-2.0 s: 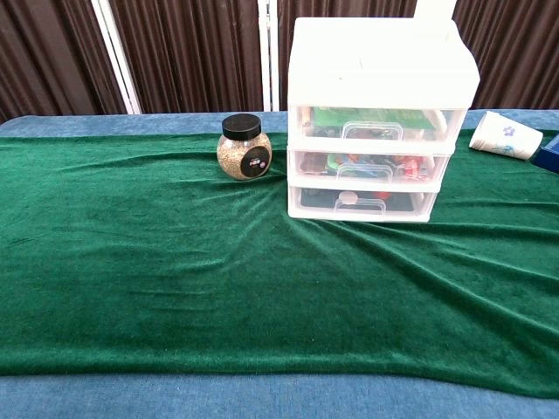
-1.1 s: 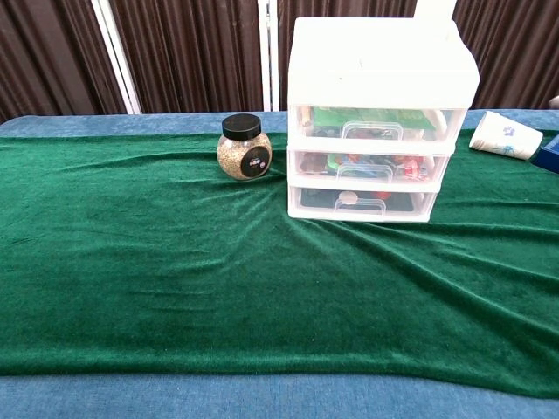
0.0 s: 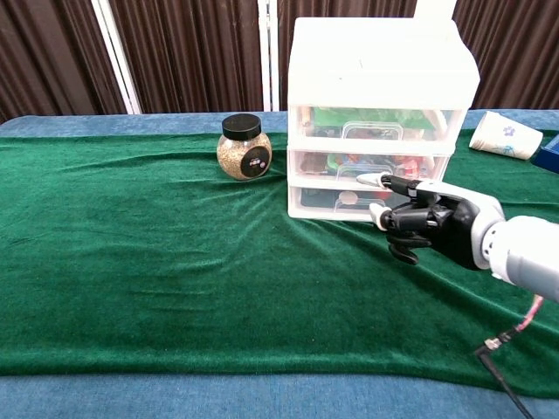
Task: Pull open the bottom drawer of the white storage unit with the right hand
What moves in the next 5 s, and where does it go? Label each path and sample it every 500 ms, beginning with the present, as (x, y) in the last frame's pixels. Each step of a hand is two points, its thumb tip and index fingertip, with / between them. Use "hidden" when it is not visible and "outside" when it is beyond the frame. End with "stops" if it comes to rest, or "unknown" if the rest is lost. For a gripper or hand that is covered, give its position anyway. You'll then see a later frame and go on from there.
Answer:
right robot hand: (371, 205)/(357, 179) (371, 195)/(356, 174) (369, 193)/(351, 176) (360, 196)/(342, 180) (359, 198)/(336, 184) (364, 204)/(335, 193) (370, 207)/(342, 194) (372, 205)/(348, 190) (371, 199)/(348, 185) (358, 194)/(335, 181) (362, 195)/(334, 183)

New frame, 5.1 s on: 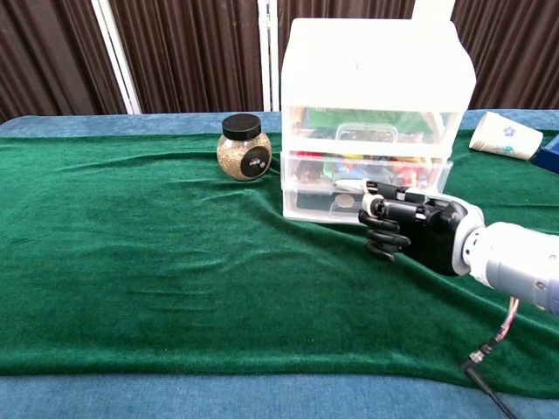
clear plastic drawer with colorful items: (363, 175) (363, 176) (363, 176) (363, 176) (363, 176) (363, 176) (362, 180) (365, 186) (368, 192) (370, 196) (372, 201)
right robot hand: (366, 196)/(335, 184) (380, 203)/(345, 186) (405, 197)/(370, 171) (418, 185)/(383, 156) (413, 184)/(381, 156) (405, 192)/(375, 167) (398, 186)/(372, 183) (405, 197)/(377, 195) (415, 207)/(384, 205) (425, 212)/(393, 210) (430, 211)/(397, 211)

